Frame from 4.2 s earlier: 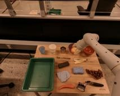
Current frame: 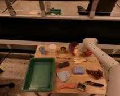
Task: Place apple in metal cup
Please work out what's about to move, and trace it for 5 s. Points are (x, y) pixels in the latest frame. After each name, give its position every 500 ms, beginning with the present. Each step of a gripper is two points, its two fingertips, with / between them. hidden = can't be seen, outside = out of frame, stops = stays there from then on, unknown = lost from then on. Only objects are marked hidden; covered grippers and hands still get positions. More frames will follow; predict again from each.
red-yellow apple: (76, 52) (76, 49) (74, 47) (69, 46) (65, 46) (63, 46) (63, 46) stops
robot's right gripper: (76, 51)/(75, 49) (76, 48)/(76, 47) (73, 46)/(73, 45) (69, 45)/(69, 44) (64, 45)/(64, 44) (62, 46)/(62, 45) (62, 46)/(62, 45) (62, 45)/(62, 44) (62, 45)/(61, 44) (63, 48)/(60, 42) (63, 50)/(60, 40)

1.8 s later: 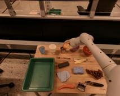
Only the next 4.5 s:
red-yellow apple: (66, 46) (64, 46) (63, 47) (62, 46) (62, 46) (62, 46) (62, 46) (63, 47) (63, 47) (63, 47)
robot's right gripper: (66, 45)/(65, 44) (63, 45)/(62, 45) (62, 46)/(62, 45) (62, 45)/(61, 44) (62, 45)/(62, 44) (62, 47)/(60, 43) (63, 50)/(60, 40) (63, 50)/(60, 40) (63, 50)/(60, 40) (64, 49)/(61, 39)

